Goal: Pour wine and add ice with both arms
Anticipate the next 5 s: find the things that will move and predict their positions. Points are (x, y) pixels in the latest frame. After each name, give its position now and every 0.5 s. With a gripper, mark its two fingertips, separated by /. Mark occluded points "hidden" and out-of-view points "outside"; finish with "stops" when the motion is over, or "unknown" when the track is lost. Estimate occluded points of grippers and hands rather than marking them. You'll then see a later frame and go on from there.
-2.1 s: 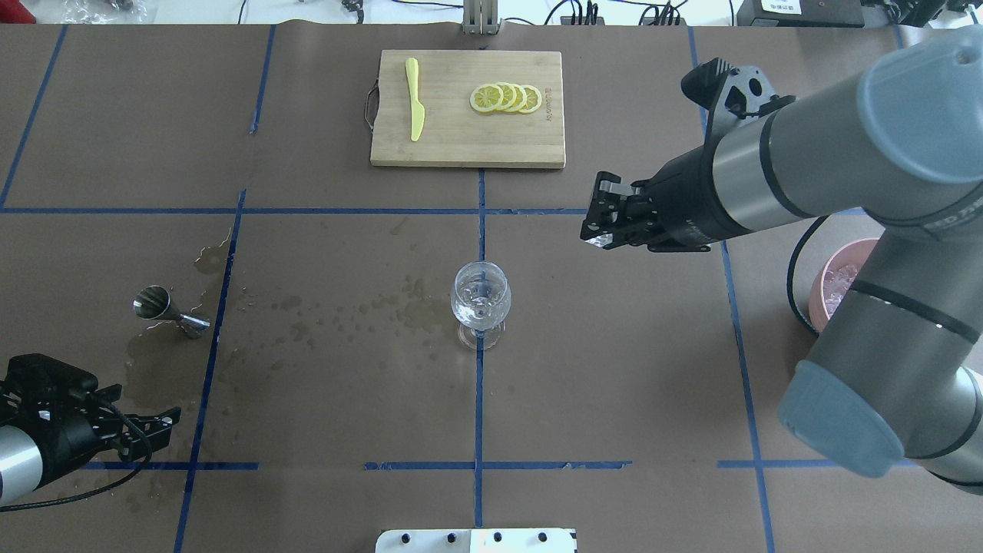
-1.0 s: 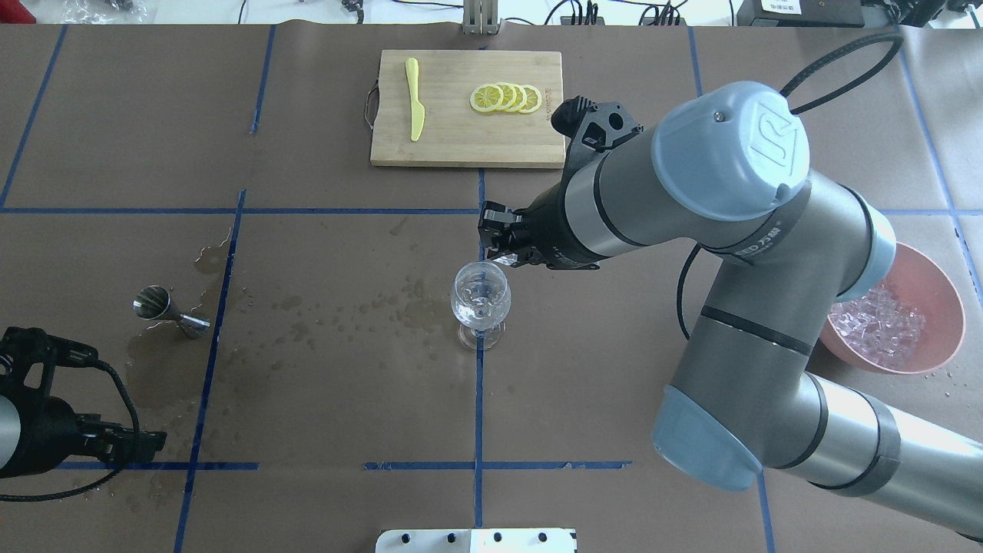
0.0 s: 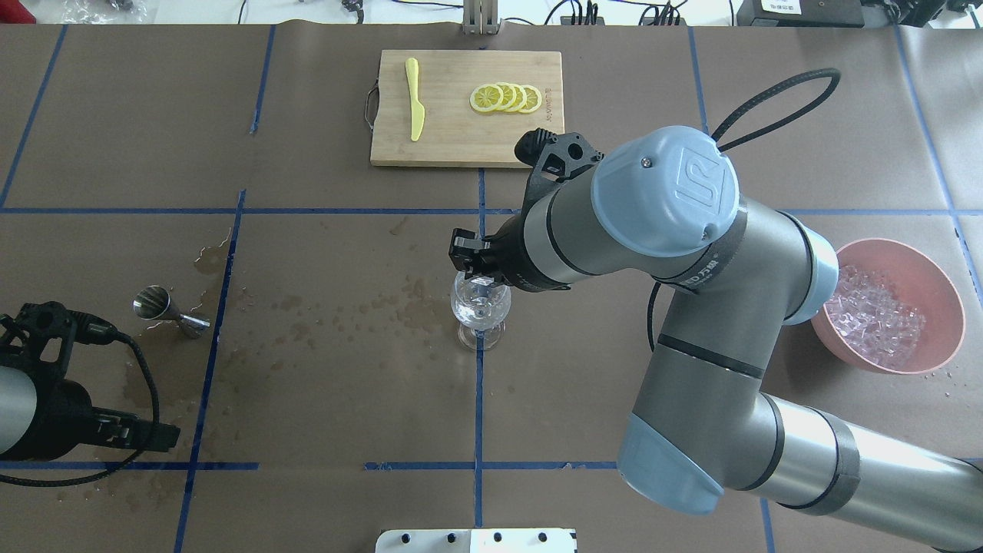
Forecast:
robot's left gripper: (107, 422)/(173, 436) (122, 369)/(191, 383) (109, 234)/(186, 257) (67, 132)/(144, 163) (31, 79)/(102, 101) outside/(7, 56) outside outside outside outside outside
robot's right gripper: (471, 275)/(489, 280) (448, 270)/(511, 287) (449, 257)/(519, 277) (503, 201)/(574, 224) (612, 160)/(682, 166) (763, 126)/(830, 114) (926, 132)/outside outside outside outside outside

